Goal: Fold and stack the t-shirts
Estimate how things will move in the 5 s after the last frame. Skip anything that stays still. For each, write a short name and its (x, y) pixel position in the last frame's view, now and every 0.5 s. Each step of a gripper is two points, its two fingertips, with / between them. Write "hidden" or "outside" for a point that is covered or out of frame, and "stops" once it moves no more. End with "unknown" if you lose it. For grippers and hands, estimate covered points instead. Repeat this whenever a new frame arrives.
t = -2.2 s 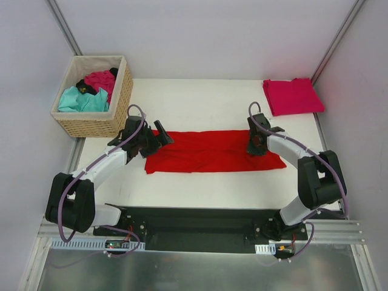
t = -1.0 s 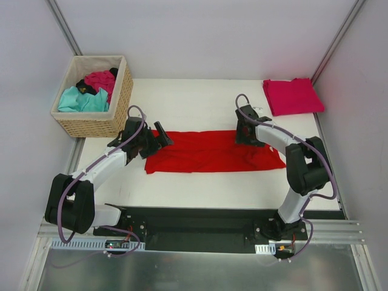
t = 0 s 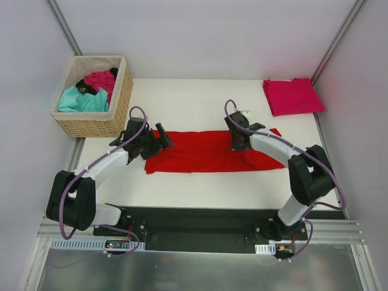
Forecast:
red t-shirt: (214, 151) (213, 153) (213, 154) (213, 155) (213, 155) (213, 155) (212, 150) (203, 140) (196, 144) (192, 145) (192, 145)
robot's left gripper: (158, 153)/(174, 144) (158, 153)/(174, 144) (158, 153)/(174, 144) (159, 150)/(175, 141) (162, 142)/(178, 134) (162, 144)/(178, 136) (162, 145)/(178, 137) (161, 150)/(177, 142) (161, 151)/(177, 143) (161, 153)/(177, 148) (159, 178)/(174, 171)
robot's right gripper: (239, 148)/(239, 148) (230, 158)/(230, 158) (217, 161)/(236, 159) (242, 152)/(263, 154) (245, 137)/(262, 146) (244, 132)/(255, 144) (241, 126)/(251, 137) (222, 102)/(233, 111) (207, 107)/(220, 114) (222, 107)/(238, 111) (224, 121)/(240, 125)

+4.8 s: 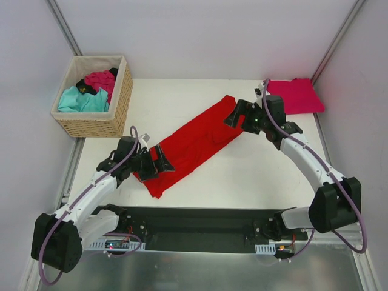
red t-shirt: (192, 145) (192, 145) (198, 147) (210, 148) (216, 147) (216, 147) (216, 147) (214, 142) (212, 137) (211, 135) (211, 134)
robot's left gripper: (159, 175)/(174, 168) (157, 190)/(173, 181) (175, 197)/(193, 192) (224, 197)/(242, 201) (240, 172)/(256, 181) (181, 144)/(198, 148) (171, 151)/(189, 152) (166, 152)/(183, 150) (165, 152)/(181, 148) (167, 152)/(182, 147) (172, 178)/(187, 174)
robot's right gripper: (224, 121)/(240, 125) (226, 123)/(242, 127) (227, 123)/(244, 127) (243, 122)/(260, 129) (250, 113)/(266, 122) (220, 99)/(233, 107) (205, 105)/(217, 113) (204, 110)/(216, 117) (198, 100)/(209, 108) (201, 100)/(213, 107) (231, 145)/(247, 150)

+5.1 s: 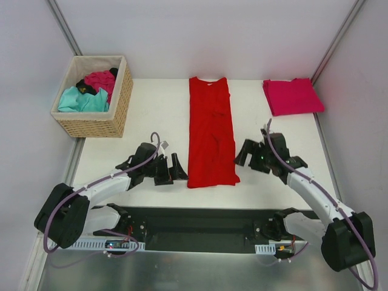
robot's left gripper: (174, 181)/(188, 177) (186, 180)/(198, 175) (192, 182)/(197, 180) (194, 185)/(194, 184) (194, 185)/(194, 185) (195, 184)/(195, 184) (195, 184)/(195, 184) (194, 185)/(194, 185) (196, 169)/(197, 169) (197, 180)/(197, 180) (192, 173)/(192, 173)
robot's right gripper: (234, 160)/(251, 165) (240, 174)/(257, 178) (241, 177)/(259, 182) (239, 180)/(257, 185) (232, 177)/(246, 182) (228, 175)/(239, 179) (229, 179)/(233, 181) (231, 183)/(231, 183) (233, 171)/(233, 171) (236, 182)/(236, 182) (239, 171)/(239, 171)

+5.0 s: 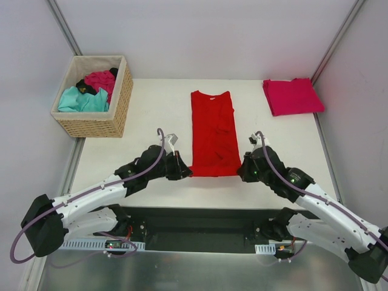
red t-shirt: (215, 136) (215, 133) (216, 132) (216, 130) (216, 128) (216, 123) (216, 122) (216, 122) (216, 122) (215, 123) (213, 125)
robot's left gripper: (192, 171)/(192, 171) (198, 151)/(198, 151) (201, 143)/(201, 143) (198, 139)/(198, 138) (198, 137)/(203, 136) (194, 133)/(208, 128) (193, 136)/(208, 130) (206, 165)/(221, 162) (223, 150)/(236, 146) (223, 153)/(235, 147) (209, 159)/(221, 154)
robot's right gripper: (239, 171)/(239, 171) (241, 154)/(241, 154) (237, 145)/(237, 145) (233, 135)/(233, 135) (234, 134)/(234, 134) (230, 119)/(235, 121) (230, 119)/(247, 125) (241, 138)/(259, 144) (242, 134)/(260, 140) stops

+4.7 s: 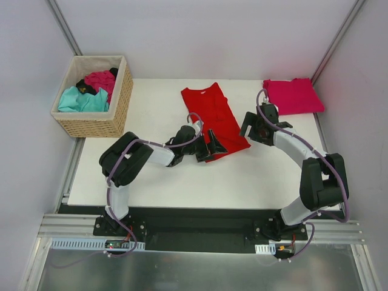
red t-shirt: (215, 123) (212, 128) (209, 132) (208, 134) (208, 134) (208, 134) (207, 133) (207, 133) (207, 133) (208, 139) (211, 153)
robot's left gripper: (214, 156)/(226, 150) (202, 165)/(215, 160) (191, 164)/(206, 162) (174, 171)/(189, 168) (182, 176)/(193, 171) (184, 172)/(194, 166) (183, 168)/(192, 161) (186, 168)/(187, 168) (186, 167)/(187, 167) (181, 161)/(182, 161) (185, 181)/(185, 181)
robot's right gripper: (242, 134)/(260, 140) (242, 133)/(260, 139) (238, 135)/(256, 140) (230, 156)/(246, 162) (226, 164)/(239, 171) (224, 161)/(234, 167) (225, 162)/(229, 165) (227, 165)/(227, 165) (227, 165)/(227, 165) (227, 165)/(227, 165) (230, 186)/(230, 186)

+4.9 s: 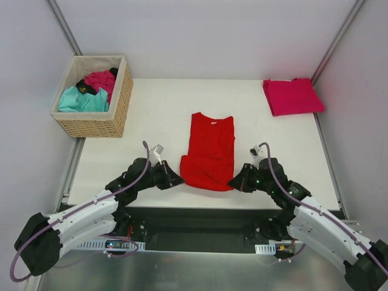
red t-shirt: (210, 153) (215, 151) (215, 145) (217, 143) (218, 140) (220, 136) (220, 133) stops
robot's left gripper: (184, 180)/(184, 180) (186, 170)/(187, 170) (191, 152)/(191, 152) (196, 146)/(197, 145) (207, 127)/(208, 127) (202, 126)/(202, 126) (194, 120)/(207, 113) (210, 117)/(222, 112) (222, 131)/(232, 125) (229, 136)/(236, 129) (225, 141)/(233, 134)
robot's right gripper: (228, 183)/(228, 183) (236, 174)/(236, 174) (239, 159)/(239, 159) (242, 149)/(242, 149) (237, 134)/(237, 134) (239, 129)/(239, 129) (233, 111)/(249, 118) (229, 113)/(245, 119) (225, 120)/(240, 127) (230, 113)/(245, 120) (232, 106)/(247, 113)

